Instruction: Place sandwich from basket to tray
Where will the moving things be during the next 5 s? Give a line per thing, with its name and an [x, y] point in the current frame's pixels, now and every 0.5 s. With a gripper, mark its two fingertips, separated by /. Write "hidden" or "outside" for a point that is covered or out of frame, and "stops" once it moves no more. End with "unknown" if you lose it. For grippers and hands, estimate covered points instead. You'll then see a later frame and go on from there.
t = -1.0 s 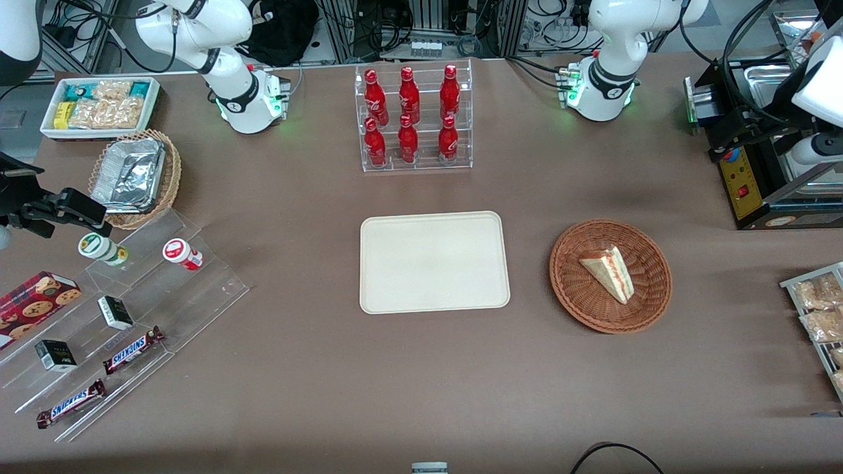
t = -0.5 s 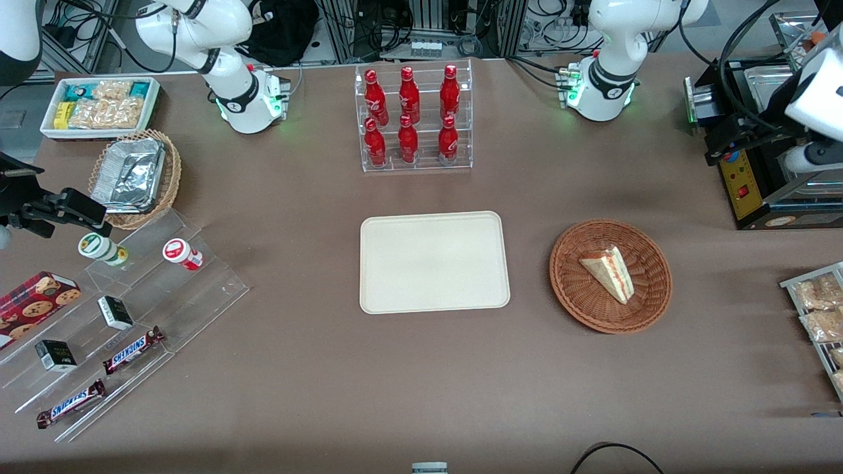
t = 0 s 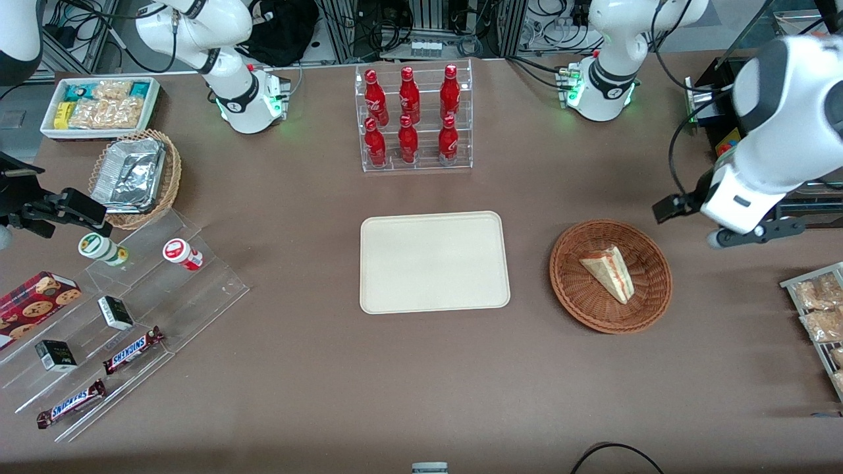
wrapped triangular sandwich: [610, 273] [610, 273] [610, 273] [610, 273] [611, 272] [617, 267] [552, 255] [473, 246] [441, 253] [436, 258] [434, 261]
gripper: [660, 218]/[707, 209] [630, 256]/[660, 235] [609, 260]/[635, 236] [598, 270]/[621, 246] [601, 269]/[615, 255] [614, 259]/[621, 253] [542, 232]/[548, 229] [463, 220]/[469, 218] [437, 229]/[442, 228] [433, 240]/[438, 240] [428, 246]/[438, 245]

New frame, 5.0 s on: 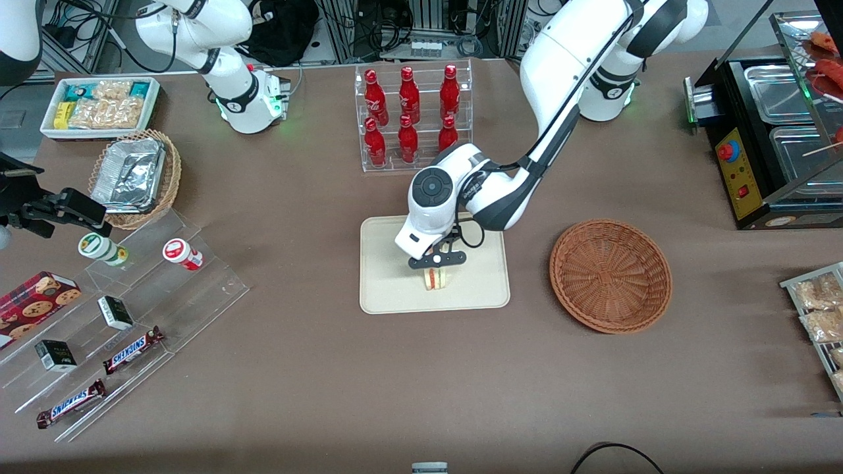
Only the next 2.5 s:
gripper: [427, 247]/[438, 245] [417, 247]/[453, 242] [502, 231]/[546, 215] [611, 185]/[661, 168] [690, 156]/[747, 146] [720, 146]/[779, 135]

